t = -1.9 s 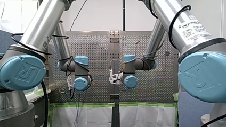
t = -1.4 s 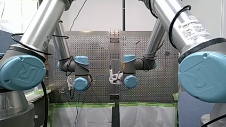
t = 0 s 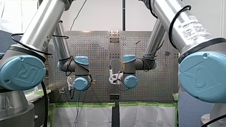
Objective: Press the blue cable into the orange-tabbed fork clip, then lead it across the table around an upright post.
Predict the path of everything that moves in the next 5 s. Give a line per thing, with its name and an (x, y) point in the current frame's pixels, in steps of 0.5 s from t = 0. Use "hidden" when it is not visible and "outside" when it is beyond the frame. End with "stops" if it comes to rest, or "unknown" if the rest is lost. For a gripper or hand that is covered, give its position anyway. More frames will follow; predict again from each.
blue cable: (83, 89) (83, 89) (83, 89) (83, 89) (83, 89) (83, 89) (82, 91) (79, 96) (79, 93) (81, 88) (80, 88)
robot's left gripper: (89, 77) (89, 77) (89, 77) (89, 77) (89, 78) (89, 78) (86, 82) (85, 87) (88, 81) (88, 75) (85, 73)
robot's right gripper: (121, 75) (121, 75) (121, 75) (121, 75) (121, 75) (121, 75) (119, 77) (116, 90) (120, 90) (117, 77) (119, 78)

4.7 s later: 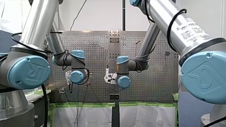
blue cable: (81, 87) (80, 88) (80, 90) (80, 91) (79, 94) stops
robot's left gripper: (87, 72) (85, 76) (85, 80) (84, 82) (85, 87) (85, 85) (81, 85) (79, 89) (79, 88) stops
robot's right gripper: (117, 76) (119, 80) (118, 81) (119, 82) (120, 87) (117, 84) (117, 85) (116, 88) (116, 88) (117, 88) (118, 88)

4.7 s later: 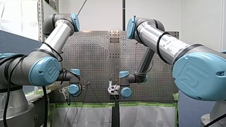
robot's left gripper: (79, 87) (79, 86) (79, 85) (79, 85) (79, 88) (79, 92) (80, 90) (81, 87) (83, 86) stops
robot's right gripper: (117, 88) (119, 87) (121, 86) (121, 86) (122, 86) (122, 87) stops

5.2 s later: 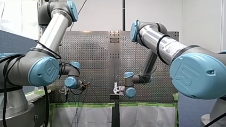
blue cable: (80, 93) (80, 93) (80, 93) (81, 93) (82, 93) (83, 94) (83, 93) (83, 93) (83, 93) (84, 92) (85, 91)
robot's left gripper: (84, 87) (86, 87) (87, 86) (91, 83) (92, 84) (94, 87) (94, 85) (92, 84) (92, 85) (95, 83) (100, 81)
robot's right gripper: (123, 89) (123, 89) (124, 89) (124, 89) (124, 88) (124, 89) (124, 89) (124, 89) (124, 89) (125, 88) (128, 81)

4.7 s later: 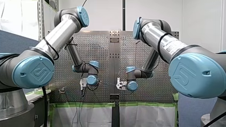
blue cable: (84, 92) (85, 90) (87, 88) (87, 87) (88, 86) (88, 85) (88, 84) (88, 83) (89, 83) (89, 82) (90, 81)
robot's left gripper: (96, 82) (102, 80) (108, 76) (109, 71) (110, 67) (112, 64) (112, 62) (111, 57) (112, 54) (112, 51) (113, 50)
robot's right gripper: (126, 85) (129, 80) (130, 76) (132, 73) (132, 64) (132, 59) (131, 56) (130, 51) (128, 47) (128, 43) (128, 36)

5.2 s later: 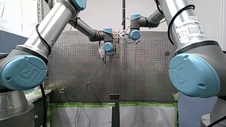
blue cable: (90, 81) (91, 80) (92, 79) (93, 78) (94, 77) (95, 77) (96, 77) stops
robot's left gripper: (114, 48) (116, 42) (119, 41) (121, 37) (124, 40) (126, 38) (127, 39) (126, 44) (126, 45) (126, 46) (125, 47)
robot's right gripper: (130, 34) (134, 33) (139, 32) (143, 31) (147, 32) (150, 32) (153, 34) (154, 36) (153, 41) (151, 47) (151, 53)

